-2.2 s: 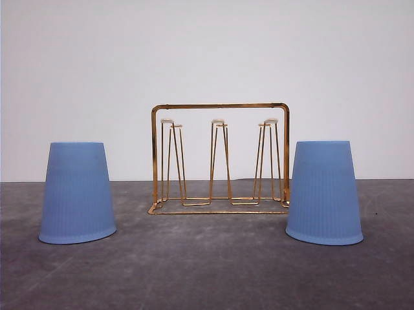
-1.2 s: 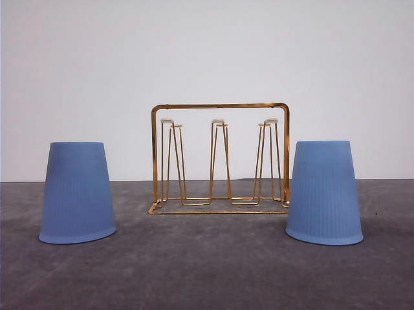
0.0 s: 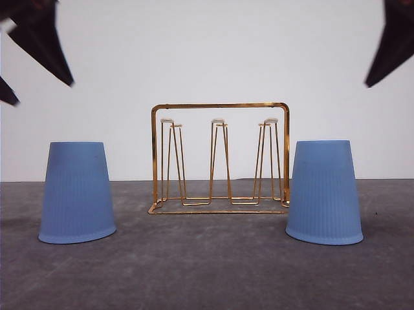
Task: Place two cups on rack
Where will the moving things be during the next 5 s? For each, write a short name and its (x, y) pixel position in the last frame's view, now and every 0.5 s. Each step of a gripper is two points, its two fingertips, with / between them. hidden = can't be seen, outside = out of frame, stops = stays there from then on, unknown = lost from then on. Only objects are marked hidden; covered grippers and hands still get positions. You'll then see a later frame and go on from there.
blue ribbed cup: (78, 193) (78, 193) (78, 190) (113, 99) (146, 96) (161, 128) (164, 152) stops
blue ribbed cup: (324, 193) (324, 193) (324, 193) (324, 193) (324, 193) (324, 193) (324, 193) (324, 193) (318, 147) (298, 85) (280, 104)
robot's left gripper: (27, 100)/(66, 86) (70, 156)/(110, 145) (77, 175)/(99, 171) (114, 84)/(133, 76) (146, 53)/(164, 45) (152, 136)/(185, 128) (145, 96)/(178, 84) (59, 59)/(96, 47) outside/(37, 81) stops
robot's right gripper: (369, 89)/outside (328, 121)/(372, 137) (325, 119)/(368, 134) (324, 119)/(368, 134) (324, 119)/(368, 134) (324, 119)/(368, 134) (303, 110)/(344, 126) (289, 163)/(331, 177) (296, 165)/(319, 172) (275, 31)/(294, 39) (256, 113)/(274, 117)

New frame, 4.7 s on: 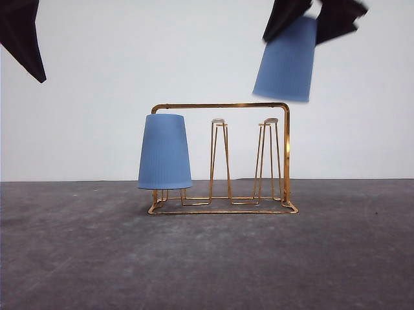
blue ribbed cup: (288, 59) (275, 134) (272, 152) stops
robot's left gripper: outside/(35, 83) outside/(37, 82) outside/(36, 78) outside/(21, 79) outside/(13, 81) outside outside outside outside stops
robot's right gripper: (266, 44)/(284, 51) (250, 124)/(274, 130) (272, 104)/(305, 113) (371, 65)/outside (412, 100)/outside outside (413, 89)/(413, 90) (413, 89)/(413, 90) (413, 89)/(413, 89) (406, 78)/(407, 78) (411, 51)/(412, 51)

